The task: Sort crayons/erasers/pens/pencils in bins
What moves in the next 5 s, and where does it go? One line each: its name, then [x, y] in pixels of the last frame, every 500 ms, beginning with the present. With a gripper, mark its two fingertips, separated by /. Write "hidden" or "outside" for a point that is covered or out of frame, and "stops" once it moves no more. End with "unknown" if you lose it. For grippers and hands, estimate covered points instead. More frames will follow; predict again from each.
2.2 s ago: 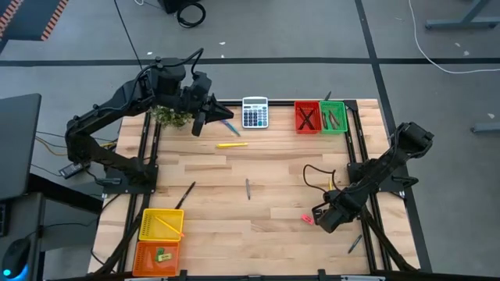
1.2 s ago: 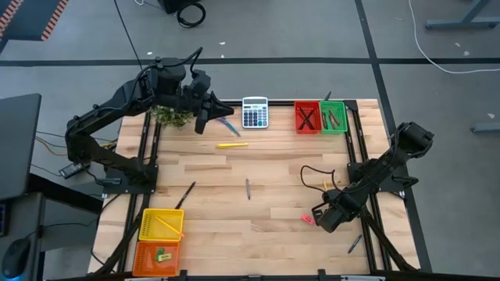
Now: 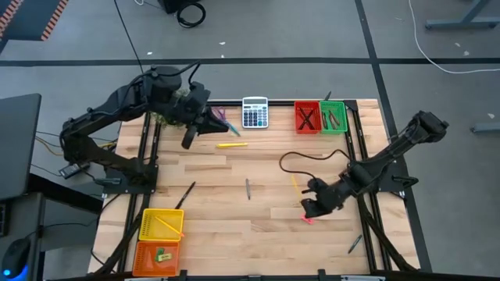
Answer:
yellow pencil: [298, 193] [265, 180] [243, 182] [222, 183] [201, 185] [202, 168] [203, 155] [205, 145] [203, 146] [199, 148] [198, 151]
robot's left gripper: [228, 129]/[228, 130] [203, 128]/[202, 129] [199, 124]/[199, 124] [178, 107]/[178, 108] [170, 133]/[170, 133] [154, 126]/[154, 127] [184, 133]/[182, 141] [202, 147]/[197, 158] [207, 146]/[202, 154] stops
robot's right gripper: [306, 217]/[308, 216] [279, 200]/[280, 199] [244, 195]/[245, 193] [223, 205]/[223, 203] [218, 200]/[218, 197] [219, 182]/[219, 180] [221, 178]/[222, 176] [216, 167]/[217, 167] [215, 167]/[216, 167] [212, 169]/[213, 169] [212, 173]/[213, 173]

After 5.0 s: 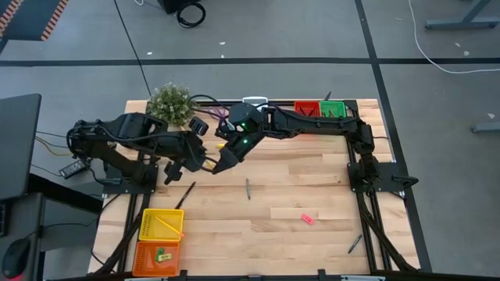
yellow pencil: [198, 151] [197, 155] [197, 155] [199, 153] [196, 160] [186, 160] [177, 183] [175, 207] [167, 222] [167, 233] [168, 235]
robot's left gripper: [206, 149]/[204, 154] [202, 152]/[201, 153] [200, 152]/[199, 154] [200, 150]/[200, 152] [195, 159]/[195, 160] [188, 161]/[188, 162] [184, 183]/[184, 184] [180, 210]/[180, 211] [167, 229]/[167, 230] [169, 239]/[167, 241] [173, 236]/[172, 238]
robot's right gripper: [212, 173]/[213, 173] [212, 172]/[213, 171] [212, 170]/[213, 170] [213, 172]/[215, 171] [218, 173]/[219, 171] [225, 179]/[226, 178] [251, 162]/[251, 158] [278, 133]/[279, 129] [275, 146]/[278, 143] [262, 165]/[267, 163] [254, 173]/[259, 171]

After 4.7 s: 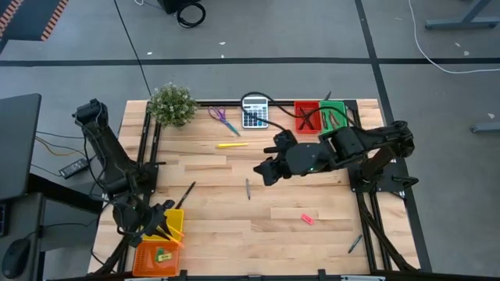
robot's left gripper: [171, 239]/[169, 241] [175, 233]/[173, 236] [175, 234]/[174, 234] [177, 226]/[177, 228] [183, 188]/[184, 191] [188, 180]/[193, 185] [193, 177]/[198, 181] [193, 176]/[198, 181] [190, 181]/[195, 186] [186, 187]/[190, 192] [189, 187]/[192, 190]
robot's right gripper: [255, 169]/[260, 167] [255, 179]/[260, 176] [257, 181]/[262, 179] [259, 183]/[264, 180] [260, 170]/[265, 165] [270, 148]/[274, 141] [282, 124]/[286, 117] [284, 110]/[288, 104] [284, 108]/[288, 102] stops

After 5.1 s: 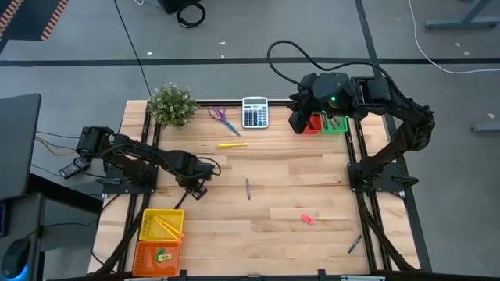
black pen: [184, 196] [184, 196] [184, 196] [185, 196] [190, 194] [210, 176] [222, 161] [226, 148] [231, 135] stops
robot's left gripper: [189, 186]/[192, 189] [192, 186]/[194, 187] [192, 187]/[194, 188] [193, 186]/[195, 188] [197, 182]/[199, 184] [212, 165]/[213, 166] [229, 139]/[230, 139] [228, 117]/[228, 117] stops
robot's right gripper: [285, 104]/[289, 98] [285, 104]/[289, 98] [285, 105]/[289, 99] [285, 103]/[290, 97] [286, 99]/[291, 93] [282, 107]/[287, 102] [258, 143]/[260, 139] [247, 144]/[250, 141] [238, 149]/[241, 145] stops

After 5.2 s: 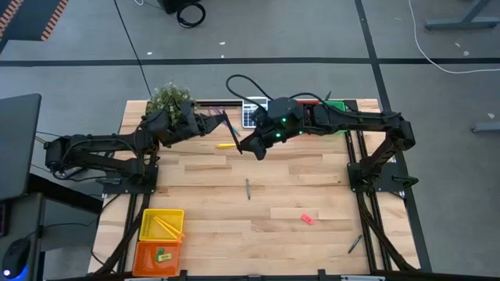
black pen: [232, 132] [232, 133] [232, 133] [232, 133] [232, 133] [232, 133] [232, 132] [232, 131] [235, 119] [256, 112] [294, 109]
robot's left gripper: [228, 115]/[227, 115] [228, 116]/[227, 115] [228, 116]/[227, 115] [228, 116]/[228, 116] [228, 116]/[227, 116] [228, 116]/[227, 115] [228, 116]/[227, 115] [225, 113]/[224, 113] [218, 110]/[217, 110] [210, 111]/[210, 111] [209, 114]/[210, 114]
robot's right gripper: [237, 148]/[240, 144] [236, 148]/[238, 144] [233, 151]/[236, 147] [233, 150]/[235, 146] [233, 149]/[235, 147] [233, 149]/[235, 146] [234, 147]/[235, 145] [235, 145]/[237, 143] [238, 133]/[240, 131] [257, 123]/[259, 121] [303, 119]/[305, 117]

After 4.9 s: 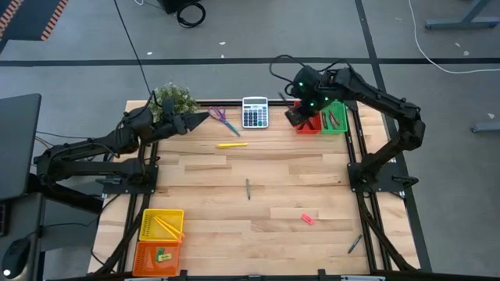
black pen: [291, 109] [306, 108] [305, 116] stops
robot's left gripper: [209, 113]/[210, 114] [209, 114]/[210, 114] [212, 121]/[212, 122] [212, 124]/[213, 125] [212, 123]/[212, 123] [212, 123]/[212, 123] [212, 123]/[212, 123] [212, 123]/[212, 124] [212, 123]/[212, 124] [211, 127]/[213, 127] [225, 131]/[228, 132]
robot's right gripper: [294, 119]/[296, 118] [311, 117]/[314, 115] [316, 131]/[319, 130] [317, 129]/[320, 128] [311, 124]/[314, 123] [310, 126]/[313, 125] [311, 123]/[313, 122] [309, 121]/[311, 120] [308, 121]/[312, 120] [308, 121]/[313, 119] [305, 125]/[309, 123]

